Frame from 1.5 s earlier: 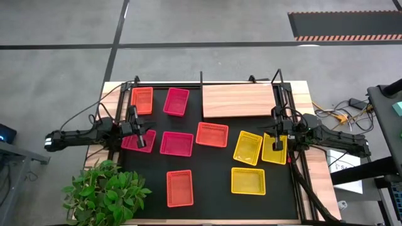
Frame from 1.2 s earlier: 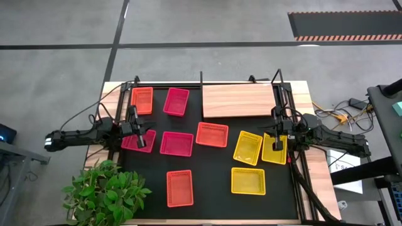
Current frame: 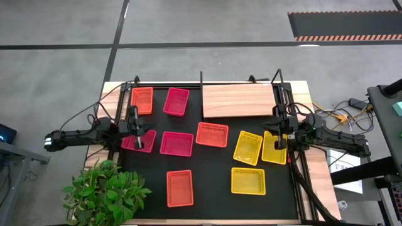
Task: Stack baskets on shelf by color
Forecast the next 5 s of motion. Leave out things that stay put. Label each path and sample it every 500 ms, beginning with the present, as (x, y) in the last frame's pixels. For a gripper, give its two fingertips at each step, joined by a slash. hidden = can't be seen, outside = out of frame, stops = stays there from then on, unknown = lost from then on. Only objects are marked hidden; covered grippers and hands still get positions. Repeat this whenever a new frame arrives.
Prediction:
left gripper: (155, 124)/(155, 126) (148, 119)/(148, 121) (145, 117)/(145, 119) (143, 113)/(143, 114) (145, 112)/(145, 114) (144, 111)/(144, 113) (140, 110)/(140, 112) (135, 108)/(135, 110) (130, 106)/(130, 108) stops
right gripper: (260, 126)/(260, 124) (261, 123)/(261, 121) (256, 122)/(256, 121) (247, 125)/(247, 123) (236, 130)/(236, 125) (230, 139)/(228, 132) (227, 144)/(224, 137) stops

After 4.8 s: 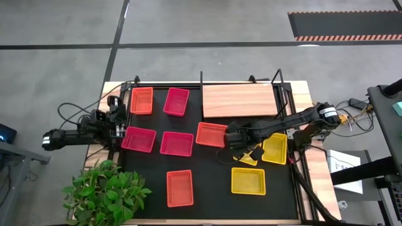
orange plastic basket: (212, 135) (212, 135) (214, 133) (223, 125) (232, 117) (235, 110) (236, 102) (237, 98) (237, 97) (233, 96) (226, 94)
left gripper: (126, 105)/(126, 107) (127, 105)/(127, 107) (127, 105)/(127, 107) (123, 105)/(123, 107) (120, 104)/(120, 106) (119, 104)/(119, 106) (119, 104)/(119, 106) (119, 104)/(119, 106) (118, 104)/(118, 106) stops
right gripper: (230, 144)/(226, 137) (227, 140)/(225, 136) (226, 137)/(224, 135) (230, 132)/(229, 130) (234, 128)/(233, 126) (236, 121)/(235, 119) (237, 113)/(236, 111) (238, 109)/(237, 105) (245, 100)/(242, 95) (245, 95)/(242, 89) (239, 94)/(236, 89)

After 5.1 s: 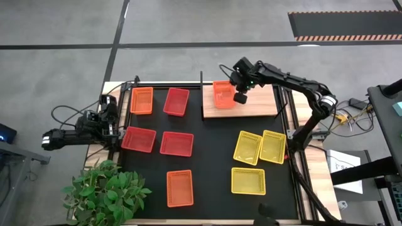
orange plastic basket: (224, 94) (224, 95) (223, 97) (221, 96) (220, 96) (220, 96) (220, 96) (218, 96) (216, 96) stops
right gripper: (237, 94)/(234, 89) (228, 103)/(225, 98) (222, 109)/(221, 106) (222, 107)/(220, 105) (221, 107)/(219, 105) (222, 106)/(221, 102) (230, 99)/(228, 94) (233, 94)/(230, 89) (229, 95)/(226, 90) (229, 102)/(227, 96) (233, 118)/(232, 112)

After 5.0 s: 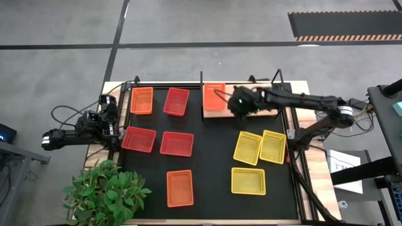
yellow plastic basket: (248, 148) (248, 148) (248, 148) (248, 148) (248, 148) (248, 148) (248, 148) (247, 149) (246, 145) (245, 133) (243, 118)
left gripper: (116, 103)/(116, 105) (116, 103)/(116, 105) (139, 103)/(139, 105) (171, 121)/(171, 123) (173, 121)/(173, 123) (176, 122)/(176, 124) stops
right gripper: (234, 116)/(233, 110) (222, 143)/(222, 136) (223, 145)/(224, 138) (234, 149)/(235, 142) (240, 156)/(239, 149) (242, 161)/(241, 155) (243, 164)/(242, 159) (244, 164)/(243, 161) (245, 160)/(244, 157) (244, 148)/(243, 145) (242, 132)/(241, 129)

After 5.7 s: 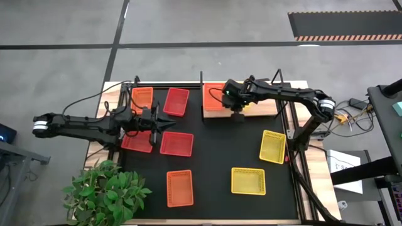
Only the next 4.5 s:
pink plastic basket: (177, 144) (177, 144) (177, 144) (177, 144) (177, 144) (177, 144) (177, 144) (177, 144) (177, 144) (183, 139)
left gripper: (177, 122)/(177, 124) (177, 122)/(177, 124) (177, 122)/(177, 124) (178, 122)/(178, 124) (181, 129)/(181, 131) (184, 127)/(184, 129) (182, 118)/(182, 122) (181, 116)/(181, 120) stops
right gripper: (238, 109)/(237, 107) (236, 109)/(236, 106) (236, 112)/(236, 107) (236, 117)/(236, 110) (227, 134)/(229, 126) (224, 141)/(226, 132) (204, 150)/(202, 142) (194, 149)/(190, 144) stops

